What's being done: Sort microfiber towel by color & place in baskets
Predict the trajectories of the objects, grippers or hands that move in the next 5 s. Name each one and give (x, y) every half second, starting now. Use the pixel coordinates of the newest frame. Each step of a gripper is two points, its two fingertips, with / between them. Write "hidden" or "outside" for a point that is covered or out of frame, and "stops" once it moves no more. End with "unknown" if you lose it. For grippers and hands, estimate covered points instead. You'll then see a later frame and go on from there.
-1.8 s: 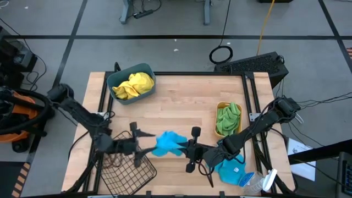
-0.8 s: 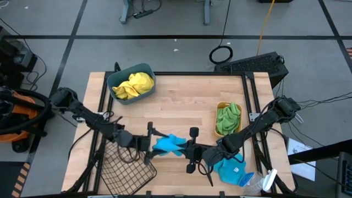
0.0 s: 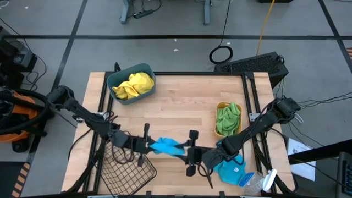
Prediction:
blue microfiber towel: (167, 147) (141, 153) (120, 163) (123, 161) (125, 160) stops
blue microfiber towel with white tag: (230, 164) (230, 164) (230, 164) (230, 164) (230, 164) (230, 164) (230, 164) (228, 164) (227, 163) (217, 161) (205, 159)
robot's left gripper: (164, 147)/(164, 148) (138, 151)/(138, 152) (119, 159)/(118, 160) (122, 156)/(120, 160) (120, 150)/(118, 160) (125, 146)/(123, 156) (142, 143)/(141, 153) (151, 151)/(149, 162) (151, 150)/(150, 161) (151, 151)/(151, 162) (153, 147)/(153, 158)
robot's right gripper: (173, 153)/(174, 146) (175, 161)/(176, 149) (175, 161)/(176, 149) (175, 161)/(176, 149) (176, 161)/(176, 149) (181, 167)/(181, 155) (199, 177)/(200, 167) (221, 163)/(223, 153) (230, 162)/(232, 152) (235, 161)/(237, 154) (224, 159)/(224, 159)

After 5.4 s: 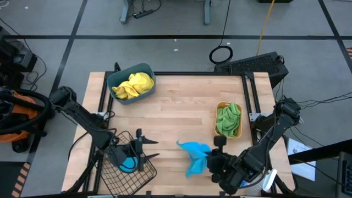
blue microfiber towel with white tag: (196, 157) (186, 156) (176, 156) (176, 146) (175, 142) (174, 145) (173, 144) (169, 147) (167, 150) (166, 152) (168, 154)
robot's left gripper: (158, 143)/(159, 154) (165, 145)/(166, 157) (167, 153)/(166, 166) (170, 145)/(171, 157) (173, 135)/(175, 146) (174, 145)/(174, 146) (173, 143)/(173, 143) (166, 143)/(166, 143) (167, 147)/(167, 148) stops
robot's right gripper: (204, 153)/(204, 153) (190, 154)/(190, 153) (180, 155)/(180, 155) (175, 143)/(175, 143) (171, 148)/(171, 148) (170, 154)/(170, 154) (174, 161)/(175, 155) (180, 166)/(183, 155) (176, 160)/(181, 149) (169, 150)/(174, 140) (172, 152)/(172, 152)

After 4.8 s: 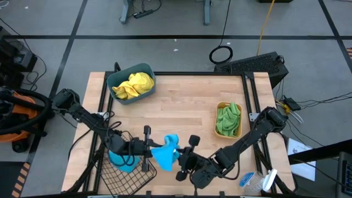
blue microfiber towel with white tag: (166, 152) (171, 157) (173, 159) (172, 160) (170, 162) (169, 163) (167, 164) (144, 173) (125, 183) (131, 172) (132, 171)
robot's left gripper: (168, 148)/(167, 149) (164, 144)/(164, 154) (152, 168)/(147, 181) (163, 171)/(159, 180) (165, 152)/(165, 167) (170, 158)/(168, 168) (166, 165)/(166, 166) (143, 174)/(143, 175) (124, 183)/(123, 184) (133, 168)/(133, 170) (132, 167)/(129, 173)
robot's right gripper: (171, 149)/(171, 148) (177, 156)/(177, 156) (177, 156)/(178, 155) (174, 150)/(174, 150) (170, 158)/(170, 158) (166, 164)/(166, 163) (169, 167)/(169, 160) (176, 170)/(177, 161) stops

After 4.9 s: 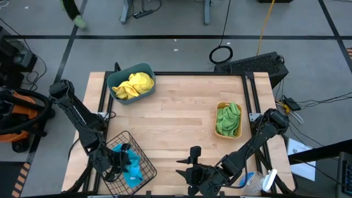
robot's left gripper: (133, 166)/(130, 172) (130, 165)/(127, 172) (130, 164)/(127, 171) (129, 164)/(126, 171) (128, 176)/(124, 183) (136, 169)/(136, 170) (135, 169)/(134, 172) (149, 155)/(147, 157) (166, 140)/(165, 142) (169, 119)/(168, 121) (165, 116)/(165, 118)
robot's right gripper: (176, 170)/(177, 161) (176, 170)/(177, 161) (176, 169)/(177, 161) (175, 167)/(176, 158) (175, 167)/(176, 159) (175, 167)/(176, 158) (175, 166)/(176, 158) (183, 155)/(183, 154) (196, 142)/(196, 142) (207, 130)/(207, 130) (214, 125)/(214, 125)

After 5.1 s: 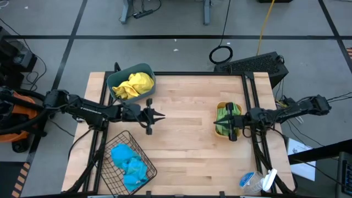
robot's left gripper: (164, 116)/(164, 118) (159, 117)/(159, 119) (152, 117)/(152, 119) (146, 116)/(147, 117) (144, 116)/(144, 116) (143, 116)/(143, 116) (141, 116)/(141, 116) (140, 117)/(140, 117) stops
robot's right gripper: (214, 124)/(214, 124) (213, 122)/(213, 122) (213, 121)/(213, 121) (214, 121)/(214, 121) (218, 121)/(218, 121) (221, 120)/(221, 120) stops

